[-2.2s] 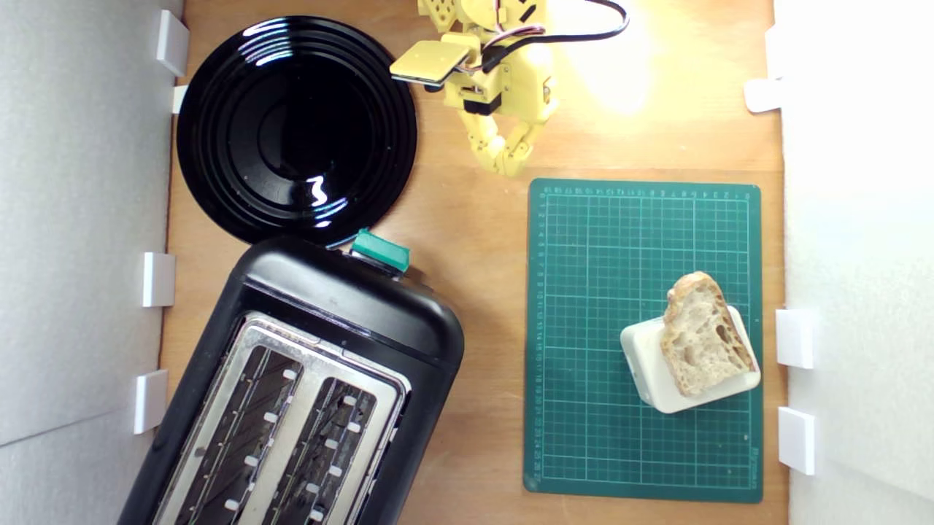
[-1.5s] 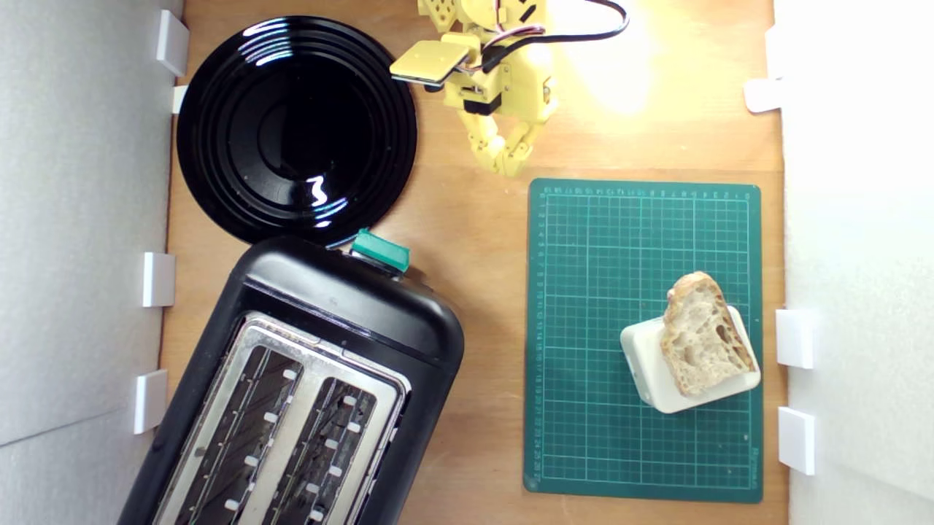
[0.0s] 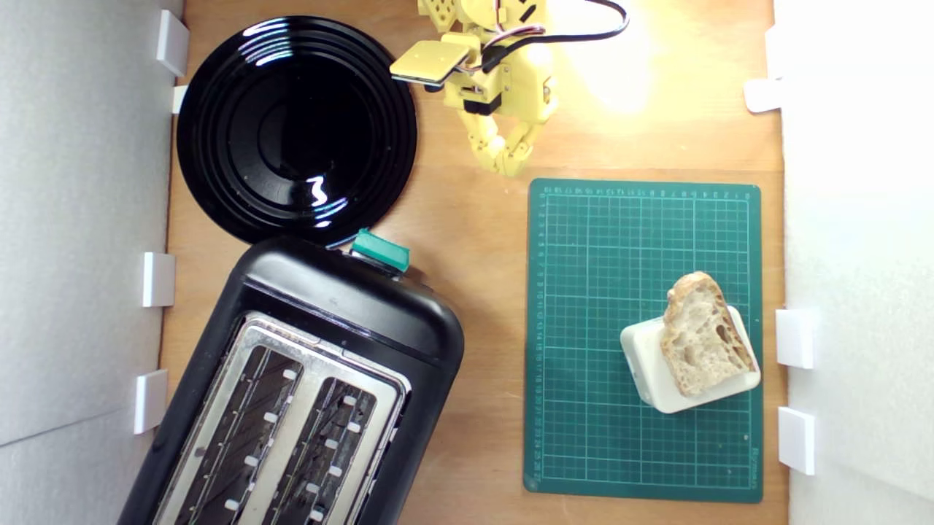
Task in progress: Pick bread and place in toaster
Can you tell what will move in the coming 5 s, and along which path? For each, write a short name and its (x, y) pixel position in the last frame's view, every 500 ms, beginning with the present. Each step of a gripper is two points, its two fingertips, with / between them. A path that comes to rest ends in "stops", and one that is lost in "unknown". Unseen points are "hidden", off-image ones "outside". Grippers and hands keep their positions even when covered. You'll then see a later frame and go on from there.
yellow robot gripper: (499, 169)/(508, 172) (499, 169)/(508, 172) (504, 171)/(513, 174) (511, 174)/(520, 176) (541, 197)/(552, 201) (578, 232)/(588, 236) (625, 261)/(635, 264) (647, 254)/(660, 258) (649, 253)/(671, 262) (644, 251)/(682, 269) (653, 257)/(694, 276)

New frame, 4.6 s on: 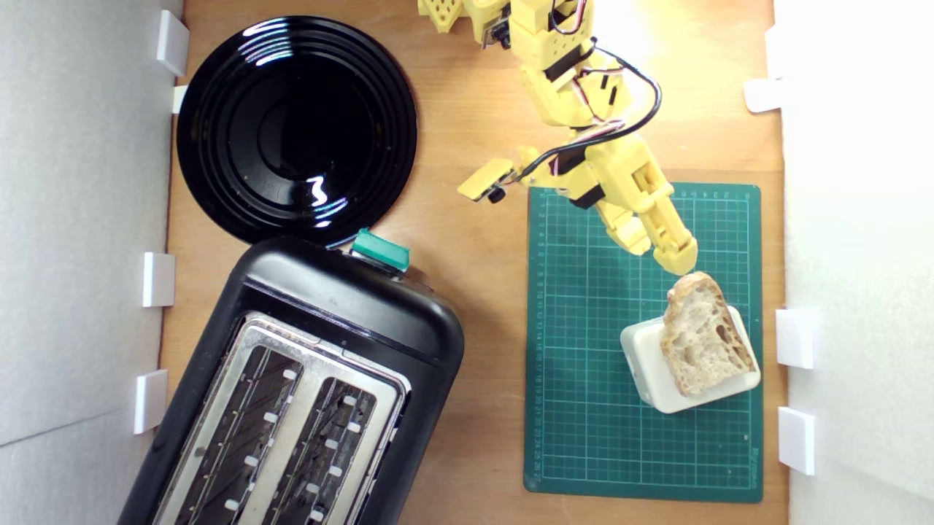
slice of bread: (705, 338) (705, 338) (705, 338) (705, 338) (705, 338) (705, 338) (705, 338) (705, 340) (705, 342) (752, 365) (717, 367)
yellow robot gripper: (642, 251)/(684, 270) (656, 259)/(696, 278) (665, 271)/(705, 290) (670, 285)/(712, 304) (675, 295)/(718, 314) (677, 299)/(719, 318) (677, 299)/(717, 318) (679, 300)/(717, 319) (682, 303)/(718, 321) (720, 316)/(762, 331) (680, 312)/(737, 320)

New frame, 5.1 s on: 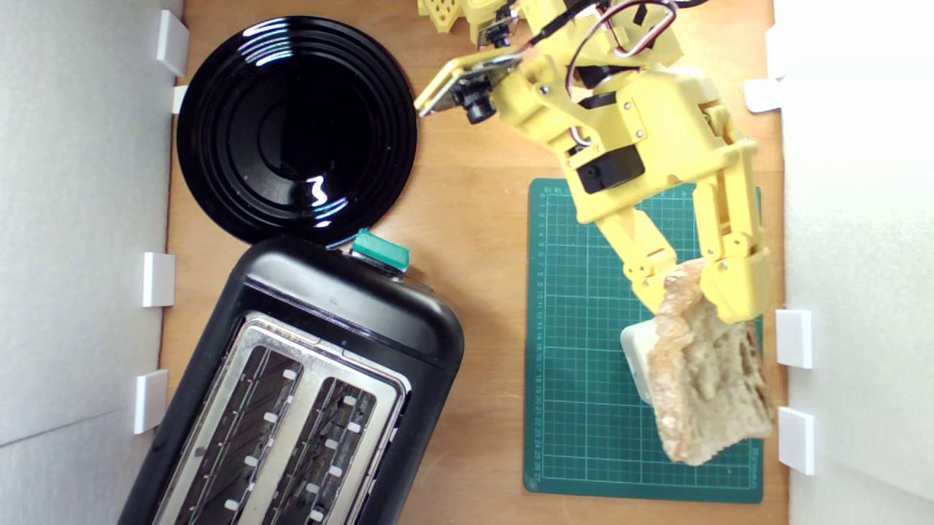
slice of bread: (705, 366) (692, 370) (533, 335) (410, 270) (375, 262) (336, 242) (321, 265) (306, 288) (292, 311) (264, 318) (250, 328)
yellow robot gripper: (667, 311)/(728, 316) (651, 309)/(733, 312) (508, 270)/(588, 273) (394, 225)/(452, 236) (360, 221)/(416, 233) (324, 203)/(374, 217) (312, 224)/(361, 240) (301, 245)/(348, 263) (289, 265)/(336, 286) (261, 274)/(311, 298) (251, 283)/(299, 308)

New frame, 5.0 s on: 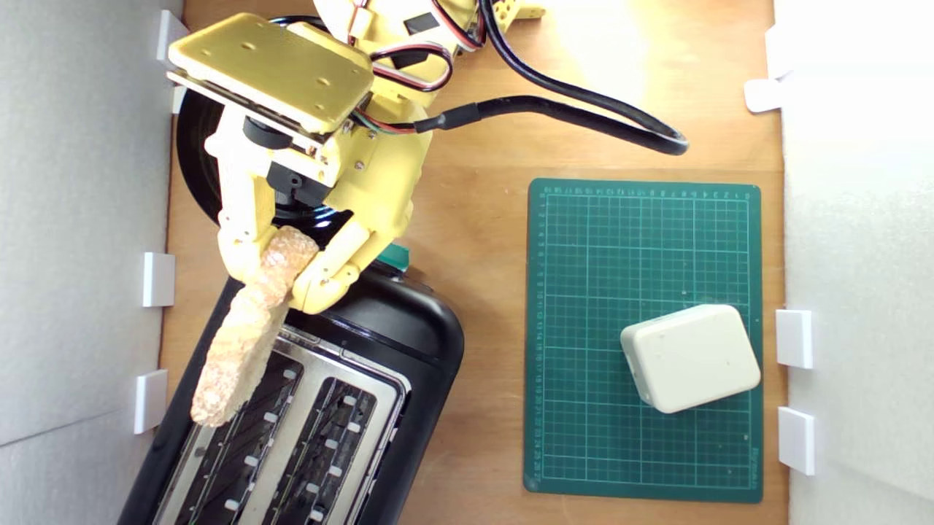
slice of bread: (250, 328) (257, 332) (265, 346) (257, 358) (254, 365) (257, 382) (258, 397) (246, 396) (240, 396) (236, 412) (233, 432)
yellow robot gripper: (251, 283)/(299, 308) (255, 292)/(302, 315) (263, 305)/(309, 328) (255, 314)/(302, 339) (250, 320)/(297, 346) (252, 337)/(298, 363) (254, 351)/(299, 378) (240, 350)/(286, 377) (235, 351)/(280, 379) (232, 366)/(277, 395) (228, 384)/(275, 412)

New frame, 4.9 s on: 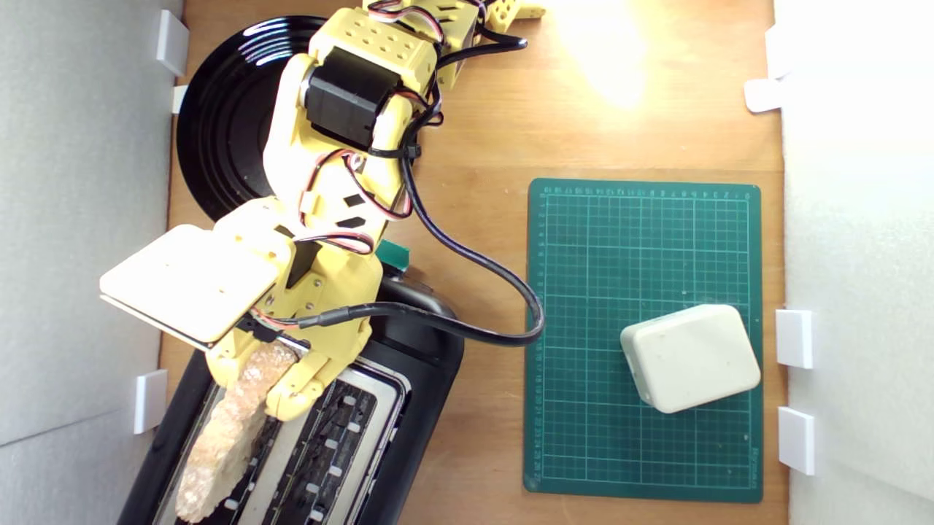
slice of bread: (231, 433) (244, 427) (247, 426) (247, 426) (247, 426) (247, 426) (247, 426) (247, 426) (247, 426) (247, 446) (249, 451)
yellow robot gripper: (228, 386)/(273, 414) (231, 372)/(281, 403) (244, 365)/(298, 401) (310, 360)/(372, 395) (603, 294)/(675, 303) (667, 234)/(727, 241) (639, 188)/(657, 190) (578, 162)/(593, 164) (526, 143)/(539, 146) (506, 141)/(517, 142) (499, 145)/(509, 147)

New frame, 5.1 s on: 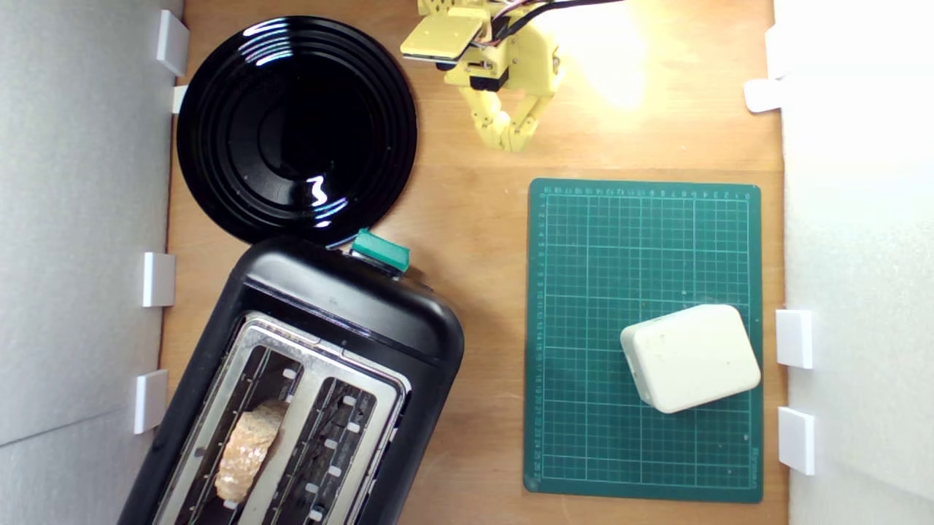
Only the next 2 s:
yellow robot gripper: (498, 146)/(508, 149) (499, 160)/(509, 163) stops

